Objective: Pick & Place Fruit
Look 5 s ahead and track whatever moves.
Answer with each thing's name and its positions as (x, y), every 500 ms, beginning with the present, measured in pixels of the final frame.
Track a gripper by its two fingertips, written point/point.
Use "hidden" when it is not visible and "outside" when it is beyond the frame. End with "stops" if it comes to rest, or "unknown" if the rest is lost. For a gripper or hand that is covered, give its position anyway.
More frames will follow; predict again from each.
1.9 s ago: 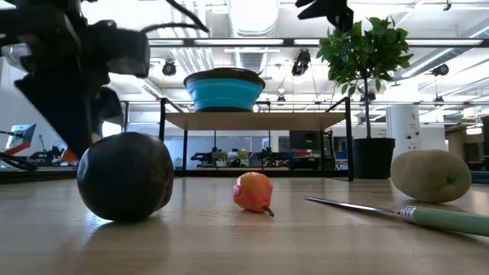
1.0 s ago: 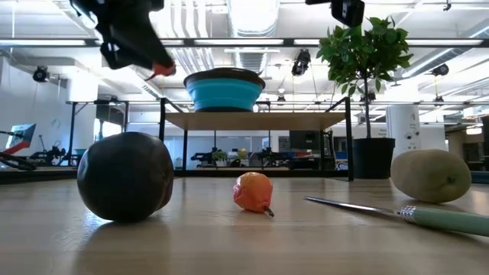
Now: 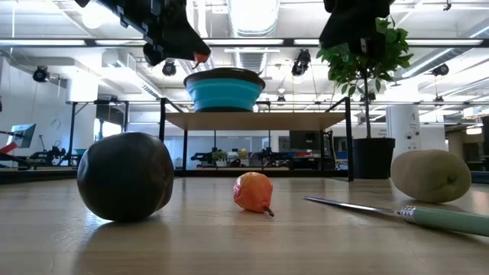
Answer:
small orange pepper: (201, 56) (212, 34) (209, 37) hidden hidden hidden hidden hidden hidden hidden hidden
robot's left gripper: (206, 58)/(208, 52) (217, 35)/(219, 29) (210, 40)/(214, 36) (211, 71)/(216, 69) (215, 86)/(220, 83) (211, 88)/(219, 85) (215, 74)/(224, 70) (208, 52)/(216, 46) (203, 24)/(208, 15) outside (177, 29)/(171, 10)
robot's right gripper: (321, 43)/(322, 47) (320, 42)/(322, 48) (320, 42)/(321, 48) (320, 43)/(321, 48) (319, 41)/(321, 49) (320, 40)/(322, 51) (320, 43)/(321, 48) (323, 40)/(324, 43) (327, 35)/(328, 40) (349, 14)/(349, 14) outside

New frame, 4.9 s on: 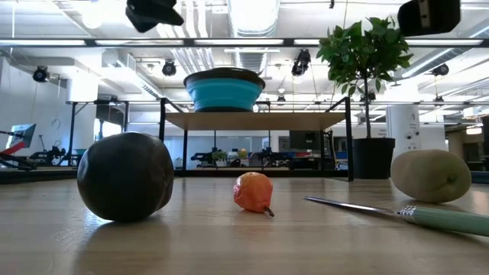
brown kiwi: (431, 176) (431, 176) (431, 176) (431, 176) (431, 176) (431, 176) (430, 175) (429, 175) (423, 158) (361, 96) (291, 41)
robot's left gripper: (181, 23)/(174, 5) (170, 42)/(164, 23) (170, 42)/(165, 23) (172, 42)/(166, 24) (172, 42)/(167, 24) (172, 41)/(167, 24) (172, 42)/(167, 24) (173, 42)/(168, 25) (173, 42)/(168, 26) (172, 45)/(168, 27) (166, 61)/(167, 46)
robot's right gripper: outside outside (412, 5)/(412, 5) (466, 68)/(467, 70) (463, 111)/(484, 116) (433, 142)/(477, 152) (411, 172)/(462, 181) (395, 184)/(439, 193) (404, 176)/(431, 183) (341, 101)/(363, 120) (272, 39)/(290, 63)

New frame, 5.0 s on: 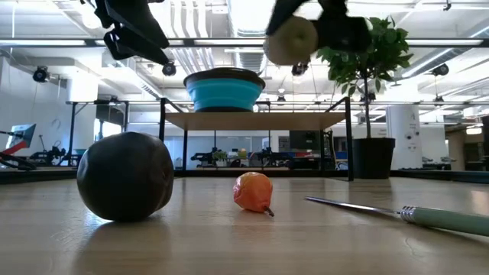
brown kiwi: (291, 41) (257, 18) (236, 22) (230, 29) (232, 50) hidden hidden hidden hidden hidden hidden
robot's left gripper: (166, 61)/(167, 46) (160, 72)/(162, 59) (154, 78)/(156, 66) (152, 79)/(155, 66) (152, 79)/(155, 66) (151, 79)/(155, 67) (151, 79)/(154, 67) (151, 79)/(154, 67) (146, 71)/(143, 56) (119, 43)/(100, 18) (57, 14)/outside
robot's right gripper: (272, 39)/(290, 63) (242, 13)/(257, 36) (220, 11)/(232, 29) (219, 22)/(229, 34) (222, 46)/(232, 55) (222, 72)/(233, 78) (223, 78)/(235, 84) (221, 78)/(238, 86) (236, 56)/(253, 67) (268, 31)/(280, 43) (291, 32)/(301, 43)

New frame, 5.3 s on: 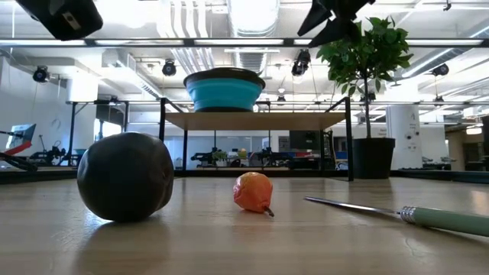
robot's left gripper: (42, 13)/outside outside outside outside outside outside outside outside outside (18, 99)/outside (148, 76)/(140, 63)

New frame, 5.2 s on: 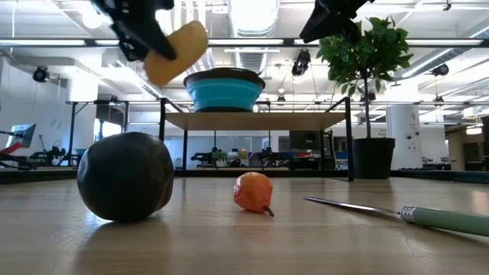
oblong yellow fruit: (176, 53) (193, 38) (208, 29) (211, 57) (215, 72) hidden hidden hidden hidden hidden hidden
robot's left gripper: (174, 69)/(175, 58) (196, 46)/(202, 37) (205, 40)/(215, 31) (209, 68)/(221, 62) (205, 80)/(218, 76) (200, 89)/(214, 86) (201, 90)/(215, 87) (199, 91)/(215, 87) (201, 86)/(217, 82) (207, 65)/(222, 59) (207, 36)/(217, 24)
robot's right gripper: (300, 38)/(303, 42) (301, 39)/(302, 41) (300, 38)/(303, 42) (299, 37)/(304, 43) (299, 37)/(304, 44) (299, 38)/(303, 43) (301, 39)/(302, 41) (300, 39)/(302, 42) (299, 36)/(303, 43) (297, 19)/(300, 29) outside

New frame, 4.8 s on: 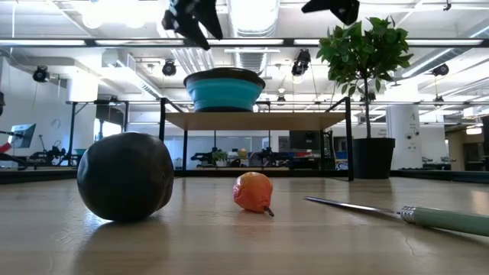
small orange pepper: (253, 192) (253, 192) (253, 192) (253, 192) (253, 192) (253, 192) (252, 193) (263, 191) (271, 190) stops
robot's left gripper: (207, 49)/(219, 39) (200, 20)/outside (173, 42)/(173, 19) (151, 58)/(143, 25) (133, 68)/(121, 31) stops
robot's right gripper: outside/(302, 11) outside outside/(301, 5) (296, 20)/(291, 36) (284, 56)/(273, 84) (268, 105)/(268, 126) (252, 152)/(260, 164) (240, 183)/(252, 181) (263, 199)/(275, 194) (260, 196)/(271, 194) (262, 195)/(267, 194)

